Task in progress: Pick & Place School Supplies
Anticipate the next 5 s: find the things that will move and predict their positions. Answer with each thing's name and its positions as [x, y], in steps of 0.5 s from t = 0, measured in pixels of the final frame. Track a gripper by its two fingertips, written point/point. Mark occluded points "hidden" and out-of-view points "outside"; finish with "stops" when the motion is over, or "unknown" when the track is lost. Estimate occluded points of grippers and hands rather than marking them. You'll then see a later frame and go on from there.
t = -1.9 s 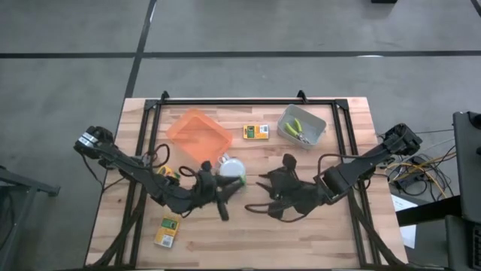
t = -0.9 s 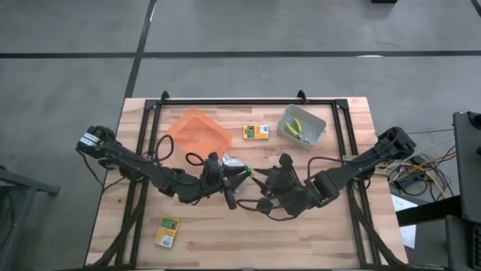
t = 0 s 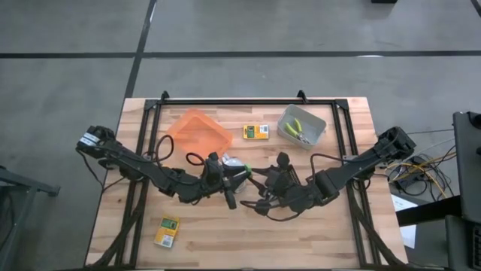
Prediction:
green eraser: [247, 169] [248, 170] [248, 171] [248, 171] [248, 171] [248, 172] [248, 172] [247, 172] [247, 172] [255, 174] [268, 176]
robot's left gripper: [248, 167]/[250, 172] [248, 167]/[250, 172] [248, 167]/[250, 172] [248, 168]/[251, 173] [248, 169]/[251, 173] [249, 170]/[251, 174] [248, 168]/[250, 173] [248, 168]/[252, 176] [248, 164]/[253, 175] [241, 148]/[248, 162] [228, 147]/[236, 159]
robot's right gripper: [247, 176]/[249, 170] [246, 179]/[248, 173] [247, 178]/[249, 174] [248, 177]/[248, 175] [248, 177]/[248, 175] [248, 177]/[248, 175] [247, 177]/[248, 175] [247, 177]/[248, 176] [247, 177]/[248, 176] [249, 178]/[250, 176] [274, 183]/[274, 181]

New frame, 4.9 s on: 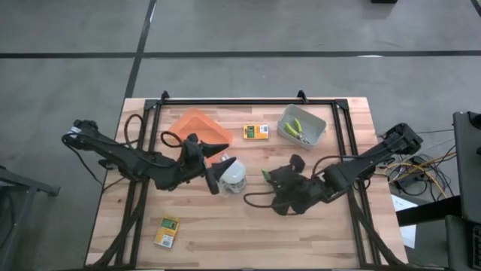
green eraser: [266, 175] [278, 179] [277, 181] [277, 181] hidden hidden hidden hidden hidden hidden hidden
yellow crayon box: [167, 233] [167, 233] [167, 233] [167, 233] [167, 233] [167, 233] [167, 233] [167, 233] [168, 232] [175, 233] [184, 235]
robot's left gripper: [229, 145]/[236, 157] [230, 151]/[237, 163] [230, 151]/[237, 163] [230, 151]/[237, 163] [233, 170]/[237, 184] [208, 177]/[215, 187] [183, 204]/[190, 214] [154, 226]/[160, 237] [156, 233]/[164, 241] [160, 230]/[168, 238] [177, 231]/[185, 238]
robot's right gripper: [266, 180]/[267, 179] [285, 188]/[286, 187] [289, 197]/[290, 196] [286, 196]/[288, 192] [282, 199]/[285, 193] [275, 199]/[278, 193] [266, 200]/[267, 194] [259, 203]/[261, 196] [255, 202]/[257, 195] stops

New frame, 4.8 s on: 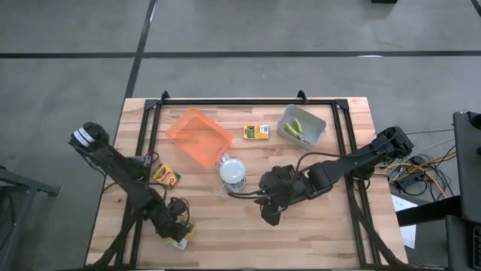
yellow crayon box: [182, 234] [188, 236] [189, 236] [199, 228] [209, 220] [215, 215] stops
robot's left gripper: [173, 229]/[181, 236] [181, 238]/[187, 246] [183, 235]/[189, 243] [196, 224]/[203, 231] [213, 214]/[220, 221] [212, 221]/[218, 227] [209, 223]/[215, 229] [207, 223]/[214, 229] [206, 225]/[212, 231] [204, 223]/[210, 230] [201, 222]/[208, 229]
robot's right gripper: [255, 202]/[257, 195] [255, 201]/[257, 195] [254, 203]/[256, 197] [253, 215]/[254, 208] [239, 227]/[240, 220] [229, 227]/[229, 219] [231, 215]/[231, 210] [235, 213]/[234, 208] [223, 212]/[224, 208] [229, 223]/[229, 220] [219, 223]/[219, 220]

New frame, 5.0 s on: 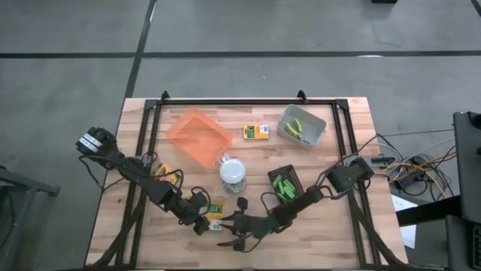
robot's left gripper: [201, 222]/[208, 229] [199, 221]/[206, 227] [200, 220]/[207, 226] [200, 219]/[209, 223] [204, 219]/[213, 221] [205, 216]/[214, 217] [206, 215]/[214, 215] [206, 214]/[213, 215] [208, 210]/[215, 210] stops

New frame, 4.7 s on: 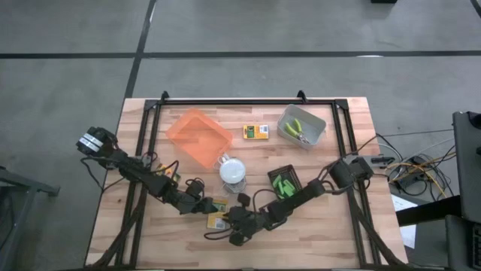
yellow crayon box: [217, 214] [217, 213] [217, 213] [218, 214] [218, 214] [219, 214] [221, 212] [219, 203] [217, 193] [196, 147] [192, 127]
robot's left gripper: [210, 210]/[217, 210] [212, 210]/[219, 210] [213, 209]/[218, 210] [214, 209]/[216, 209] [214, 210]/[216, 210] [214, 209]/[216, 209] [218, 207]/[219, 207] [224, 208]/[226, 208] [215, 188]/[217, 188] [195, 135]/[197, 135] [199, 112]/[201, 113]
robot's right gripper: [225, 220]/[226, 217] [224, 220]/[225, 217] [224, 220]/[225, 217] [225, 220]/[225, 217] [220, 222]/[221, 218] [225, 210]/[226, 207] [255, 179]/[256, 175] [279, 166]/[280, 163] [287, 165]/[288, 162] [286, 164]/[287, 160] [285, 161]/[287, 158]

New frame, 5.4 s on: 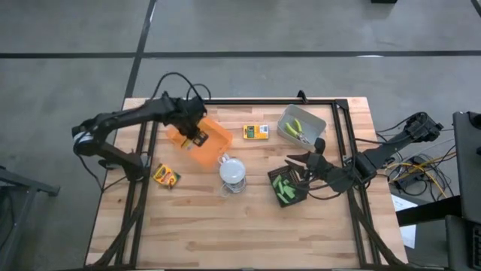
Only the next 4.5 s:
yellow crayon box: [195, 139] [205, 144] stops
robot's left gripper: [193, 133]/[194, 134] [202, 138]/[204, 139] [208, 142]/[209, 143] [206, 141]/[207, 142] [202, 137]/[205, 140] [197, 129]/[202, 133] [193, 113]/[199, 116] [176, 141]/[184, 145] [157, 169]/[166, 172] [159, 170]/[166, 174]

